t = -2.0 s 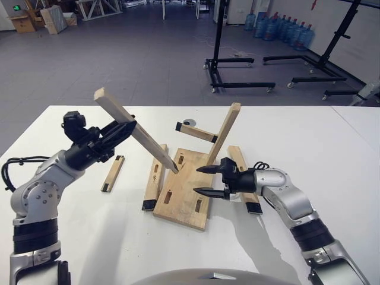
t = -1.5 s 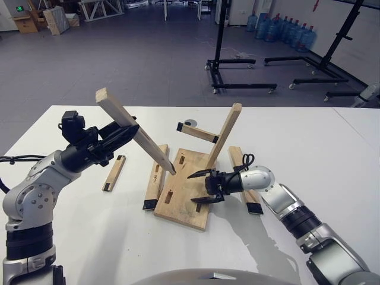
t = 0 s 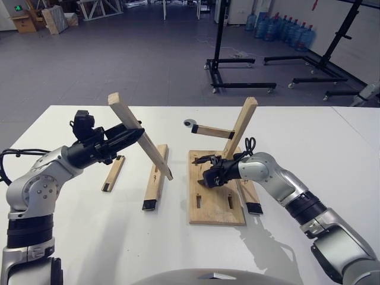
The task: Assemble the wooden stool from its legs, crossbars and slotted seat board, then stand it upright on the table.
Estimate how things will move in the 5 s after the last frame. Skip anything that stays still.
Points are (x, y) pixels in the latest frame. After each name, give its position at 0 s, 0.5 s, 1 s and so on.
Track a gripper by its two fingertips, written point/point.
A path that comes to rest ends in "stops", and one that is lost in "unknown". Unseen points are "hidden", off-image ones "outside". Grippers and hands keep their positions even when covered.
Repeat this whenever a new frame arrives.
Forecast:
plain wooden leg: (141, 137) (141, 135) (148, 138) (164, 145) (174, 148) (177, 148) (180, 149) (182, 150) (183, 152) (189, 153) (191, 153)
slotted wooden seat board: (214, 188) (213, 204) (213, 205) (213, 205) (215, 205) (216, 205) (217, 206) (217, 207) (218, 208) (223, 211) (225, 212)
wooden leg marked 2: (239, 131) (227, 136) (226, 136) (226, 137) (228, 138) (229, 139) (231, 140) (233, 141) (234, 142) (241, 145) (245, 146)
black-tipped wooden crossbar: (213, 132) (200, 144) (199, 144) (199, 144) (202, 145) (203, 145) (205, 146) (207, 147) (210, 152) (216, 153) (218, 154)
left gripper: (145, 129)/(141, 122) (144, 126)/(140, 120) (152, 130)/(148, 123) (169, 138)/(164, 131) (179, 141)/(174, 134) (182, 143)/(178, 135) (184, 146)/(180, 137) (187, 148)/(183, 139) (189, 150)/(185, 141) (195, 152)/(191, 142) (197, 153)/(194, 143)
right gripper: (198, 182)/(192, 163) (194, 199)/(185, 180) (196, 189)/(192, 166) (201, 171)/(202, 146) (203, 167)/(204, 141) (201, 152)/(204, 125) (194, 141)/(200, 117) (185, 133)/(195, 113) (187, 144)/(194, 123) (252, 72)/(273, 55) (278, 63)/(298, 52)

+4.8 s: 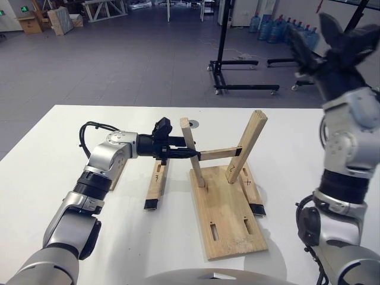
right gripper: (292, 28)/(321, 14) (259, 116)/(264, 110) (257, 118)/(262, 111) (261, 97)/(272, 97) (258, 100)/(272, 99) (262, 95)/(275, 94) (260, 97)/(274, 94) (258, 97)/(273, 93) (257, 97)/(273, 92) (259, 97)/(275, 92) (268, 96)/(284, 95)

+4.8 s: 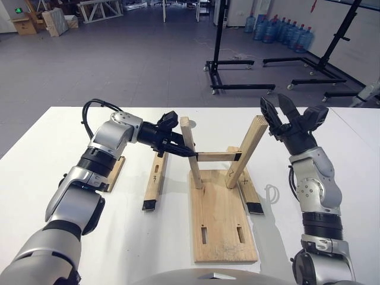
plain wooden leg: (192, 153) (190, 151) (189, 146) stops
slotted wooden seat board: (220, 216) (219, 213) (215, 208) (215, 208) (215, 208) (215, 208) (215, 208) (215, 208) (212, 206) stops
black-tipped wooden crossbar: (218, 157) (216, 153) (215, 150) stops
black-tipped wooden crossbar: (113, 173) (113, 173) (113, 173) (113, 173) (113, 173) (113, 173) (120, 170) (158, 160) (186, 153) (194, 150) (198, 147)
left gripper: (196, 154)/(194, 144) (194, 151)/(192, 142) (177, 148)/(172, 137) (142, 141)/(126, 134) (124, 173)/(105, 173) (118, 179)/(104, 179) (123, 177)/(111, 176) (157, 172)/(148, 166) (182, 163)/(176, 155) (189, 160)/(182, 151) (191, 158)/(184, 149)
right gripper: (262, 97)/(278, 93) (277, 96)/(293, 97) (268, 104)/(285, 105) (271, 118)/(289, 120) (259, 140)/(277, 141) (257, 139)/(275, 140) (253, 142)/(268, 143) (234, 158)/(241, 155) (206, 150)/(211, 149) (202, 142)/(207, 142) (204, 135)/(210, 136)

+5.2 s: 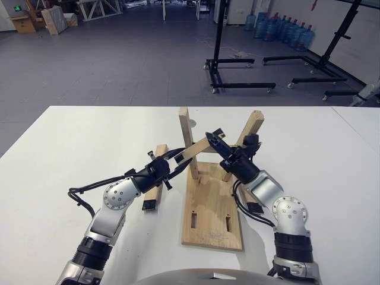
black-tipped wooden crossbar: (199, 146) (220, 150) (241, 153) (261, 157) (260, 157) (262, 156) (266, 156) (270, 155) stops
wooden leg marked 4: (245, 180) (245, 180) (245, 180) (245, 180) (248, 179) (253, 178) (260, 177) (264, 176) stops
left gripper: (192, 158)/(185, 148) (184, 155)/(175, 145) (176, 152)/(165, 142) (168, 149)/(154, 140) (169, 150)/(156, 140) (170, 150)/(156, 141) stops
right gripper: (205, 132)/(211, 134) (225, 137)/(232, 138) (245, 141)/(252, 142) (265, 145)/(273, 146) (261, 146)/(268, 146) (261, 145)/(270, 145) (263, 144)/(273, 144) (265, 155)/(276, 155) (262, 162)/(274, 161) (261, 141)/(276, 138) (261, 127)/(278, 125)

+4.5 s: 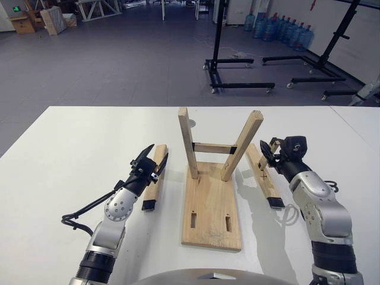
black-tipped wooden crossbar: (270, 154) (270, 155) (271, 156) (268, 155) (268, 155) (267, 155) (267, 155) (267, 155) (274, 150) (309, 124) (298, 135)
wooden leg marked 4: (264, 176) (264, 176) (264, 176) (264, 176) (264, 176) (264, 176) (264, 176) (264, 176) (265, 168) (269, 128) (252, 139)
left gripper: (168, 153)/(154, 144) (170, 153)/(156, 144) (172, 153)/(158, 144) (173, 153)/(159, 144) (172, 153)/(159, 145) (173, 156)/(159, 147) (173, 156)/(160, 148) (174, 156)/(160, 147) (174, 155)/(160, 147) (174, 155)/(161, 145) (181, 163)/(169, 151)
right gripper: (261, 141)/(276, 138) (261, 127)/(278, 125) (262, 114)/(279, 111) (273, 96)/(291, 95) (292, 113)/(312, 114) (269, 159)/(288, 158) (263, 173)/(281, 171) (261, 179)/(278, 177) (260, 178)/(276, 176) (263, 150)/(276, 150) (254, 165)/(264, 159)

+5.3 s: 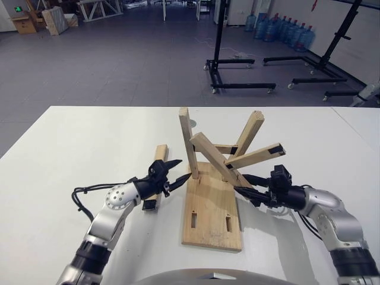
plain wooden leg: (189, 144) (186, 129) (185, 123) stops
slotted wooden seat board: (211, 206) (204, 187) (201, 180) stops
wooden leg marked 2: (242, 145) (235, 132) (232, 126) stops
black-tipped wooden crossbar: (215, 148) (210, 134) (208, 129) stops
black-tipped wooden crossbar: (255, 157) (244, 141) (237, 133) (227, 139) (227, 143) (226, 139) (228, 138) (226, 142) (225, 142) (211, 137) (197, 131)
wooden leg marked 4: (223, 166) (215, 145) (203, 136) (191, 147) (189, 152) (187, 150) (188, 150) (187, 154) (186, 154) (171, 146) (156, 138)
left gripper: (192, 173)/(182, 160) (191, 150)/(181, 139) (190, 156)/(182, 144) (195, 156)/(188, 145) (196, 154)/(188, 144) (192, 151)/(185, 140) (192, 151)/(186, 138) (192, 153)/(189, 140) (192, 151)/(189, 140) (178, 144)/(175, 133) (164, 138)/(162, 126)
right gripper: (233, 188)/(242, 175) (221, 166)/(231, 155) (208, 160)/(219, 149) (199, 172)/(208, 160) (198, 178)/(205, 164) (198, 176)/(204, 162) (200, 177)/(206, 162) (198, 181)/(204, 166) (197, 181)/(202, 166) (204, 178)/(209, 162) (211, 174)/(215, 158)

